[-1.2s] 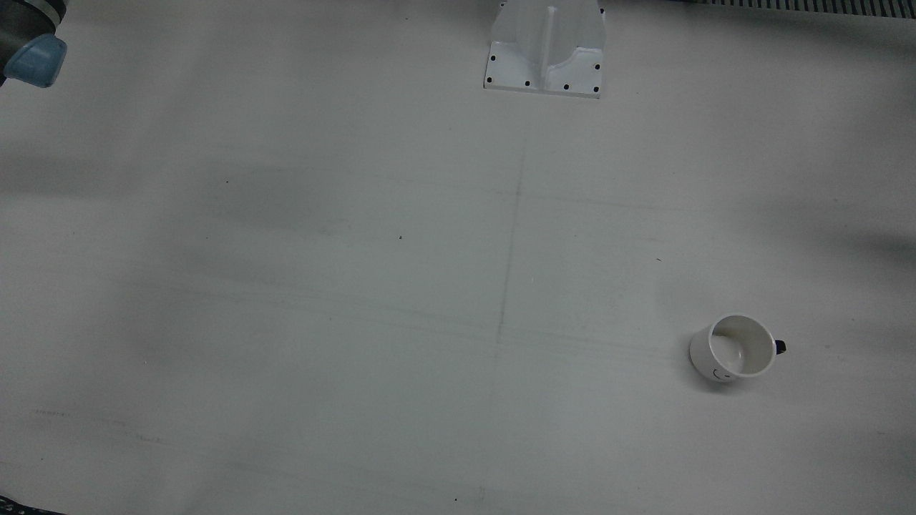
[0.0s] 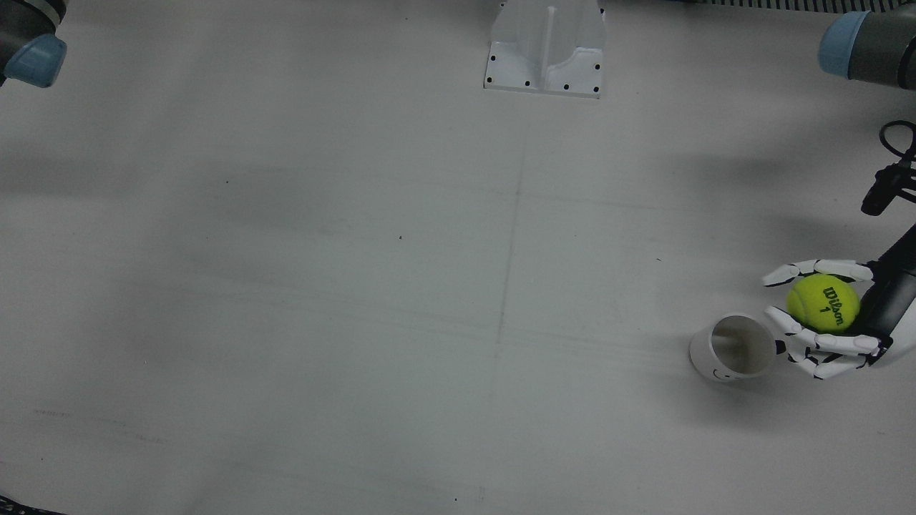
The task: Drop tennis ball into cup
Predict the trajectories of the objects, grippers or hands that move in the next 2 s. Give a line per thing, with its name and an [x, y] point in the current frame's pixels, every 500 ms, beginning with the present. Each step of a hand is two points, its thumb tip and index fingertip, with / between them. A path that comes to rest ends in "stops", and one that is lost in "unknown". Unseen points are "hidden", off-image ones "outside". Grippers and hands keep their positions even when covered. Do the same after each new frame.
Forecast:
yellow tennis ball: [823, 305] [811, 304] [780, 319] [734, 351] [732, 354]
five-fingered robot hand: [763, 283]/[767, 309] [755, 288]/[756, 348] [752, 290]/[755, 379] [756, 289]/[766, 392] [757, 284]/[773, 387]

